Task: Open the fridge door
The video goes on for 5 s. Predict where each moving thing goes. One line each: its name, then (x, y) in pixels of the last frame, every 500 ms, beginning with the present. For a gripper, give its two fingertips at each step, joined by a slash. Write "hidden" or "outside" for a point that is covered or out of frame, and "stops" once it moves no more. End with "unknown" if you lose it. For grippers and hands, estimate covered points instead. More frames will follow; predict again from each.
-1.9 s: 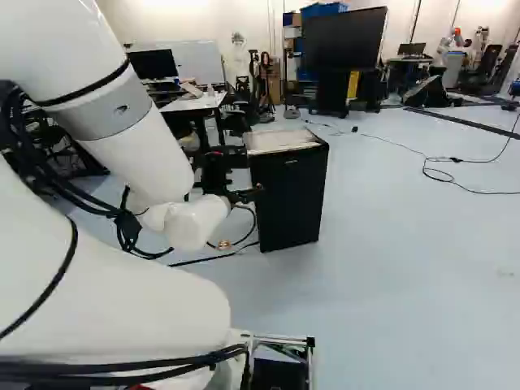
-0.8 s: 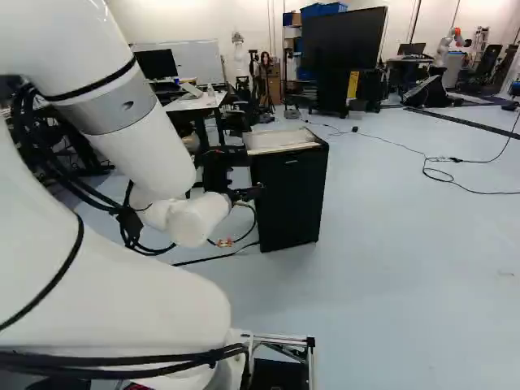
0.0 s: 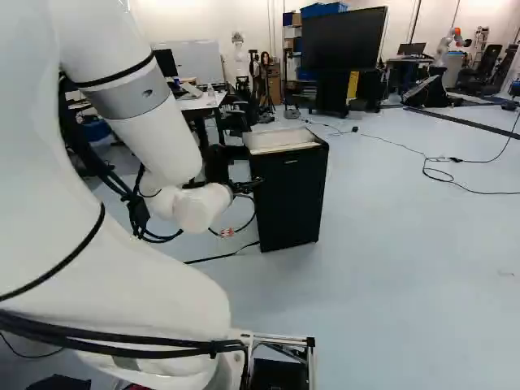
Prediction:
black gripper with orange fingertips: (262, 180)/(221, 171) (260, 175)/(221, 166) (257, 170)/(221, 160) (254, 167)/(221, 156) (252, 166)/(222, 154) (252, 167)/(223, 154) (253, 171)/(227, 158) (255, 176)/(232, 163) (257, 174)/(234, 162) (259, 172)/(236, 160) (262, 171)/(240, 158)

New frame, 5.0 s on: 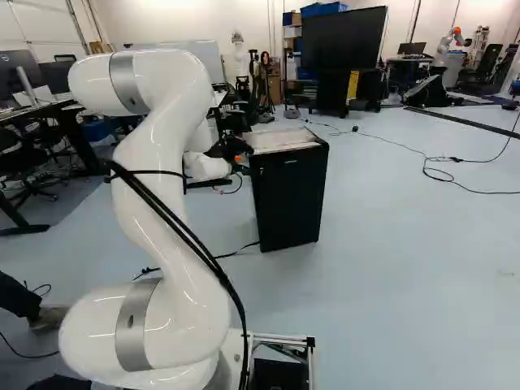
black mini fridge door: (289, 197) (289, 197) (294, 200) (301, 209) (308, 212) (316, 216) (320, 218) (319, 218) (325, 218) (334, 218) (342, 217)
black gripper with orange fingertips: (262, 171)/(240, 158) (267, 171)/(245, 158) (276, 175)/(255, 161) (286, 189)/(271, 169) (291, 203)/(280, 179) (297, 216)/(290, 189) (305, 220)/(300, 192) (318, 217)/(313, 189) (335, 215)/(330, 185) (348, 212)/(345, 182) (357, 208)/(355, 178)

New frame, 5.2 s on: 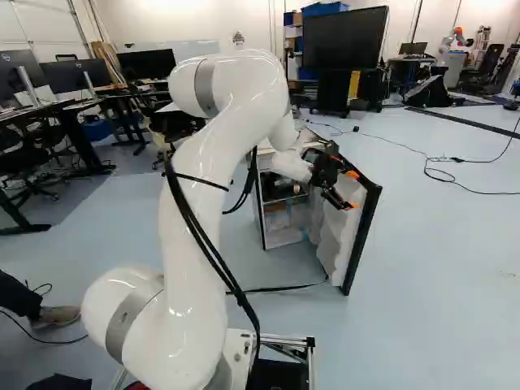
black mini fridge door: (345, 217) (351, 216) (357, 214) (359, 214) (355, 214) stops
black gripper with orange fingertips: (360, 206)/(359, 177) (366, 208)/(371, 178) (373, 210)/(383, 180) (378, 209)/(388, 179) (375, 209)/(379, 179) (368, 205)/(367, 175) (359, 202)/(352, 173) (348, 196)/(335, 169) (340, 187)/(321, 165) (334, 179)/(308, 161) (326, 175)/(298, 160)

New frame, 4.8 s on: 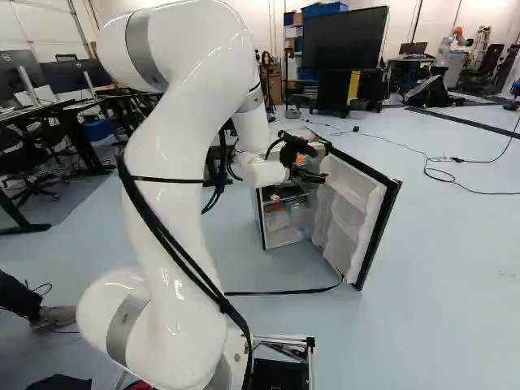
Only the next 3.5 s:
black gripper with orange fingertips: (328, 175)/(301, 159) (322, 176)/(293, 161) (319, 175)/(290, 160) (311, 172)/(282, 158) (299, 172)/(267, 159) (285, 178)/(249, 165) (273, 184)/(234, 172) (267, 188)/(226, 176)

